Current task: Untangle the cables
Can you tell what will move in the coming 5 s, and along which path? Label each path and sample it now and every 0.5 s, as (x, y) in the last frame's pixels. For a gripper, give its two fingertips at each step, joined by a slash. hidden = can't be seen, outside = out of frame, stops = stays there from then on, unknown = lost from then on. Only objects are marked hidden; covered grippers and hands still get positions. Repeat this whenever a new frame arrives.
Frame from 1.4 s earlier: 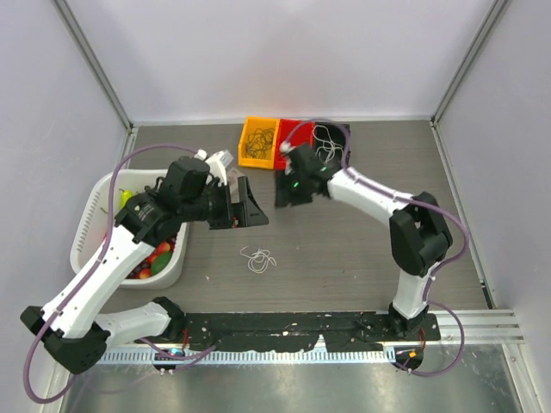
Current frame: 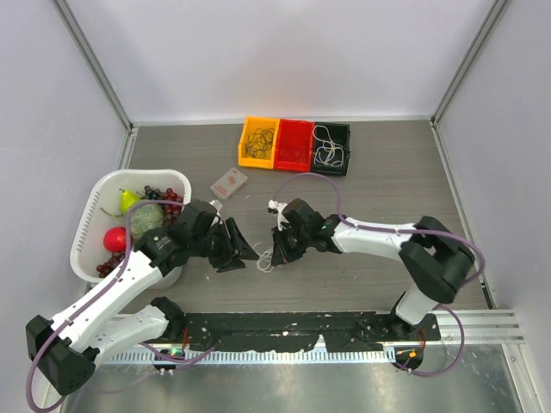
white cable: (265, 259) (273, 237) (282, 215) (283, 205) (282, 199) (283, 196) (284, 192) (282, 190) (288, 198) (287, 207) (304, 194)
robot's left gripper: (245, 264)/(257, 256) (261, 249)/(271, 243) (259, 238)/(274, 237) (258, 218)/(276, 231) (267, 205)/(283, 220) (267, 198)/(286, 214) (282, 196)/(283, 197) (257, 212)/(257, 213) (212, 233)/(213, 233) (203, 220)/(203, 220) (249, 230)/(263, 229)
robot's right gripper: (273, 263)/(274, 263) (281, 248)/(281, 248) (292, 211)/(292, 211) (290, 195)/(290, 196) (290, 188)/(290, 188) (291, 187)/(291, 187) (293, 185)/(293, 185) (299, 173)/(299, 174) (347, 174)/(347, 174) (339, 196)/(339, 196) (324, 192)/(324, 192)

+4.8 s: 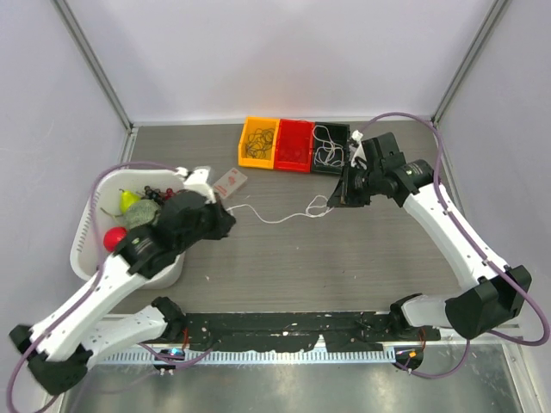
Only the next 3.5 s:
white cable: (287, 212) (322, 176) (319, 128) (323, 117) (327, 131) (327, 144) stops
robot's left gripper: (235, 219)/(236, 219) (248, 225)/(271, 224) (248, 206)/(273, 212) (236, 179)/(264, 196) (237, 182)/(265, 199) (239, 183)/(266, 199) (243, 183)/(270, 198) (249, 193)/(279, 196)
robot's right gripper: (330, 204)/(330, 204) (328, 157)/(328, 157) (337, 102)/(337, 103) (343, 93)/(343, 93) (349, 97)/(349, 97) (330, 143)/(330, 143) (324, 150)/(336, 155) (325, 178)/(346, 181)

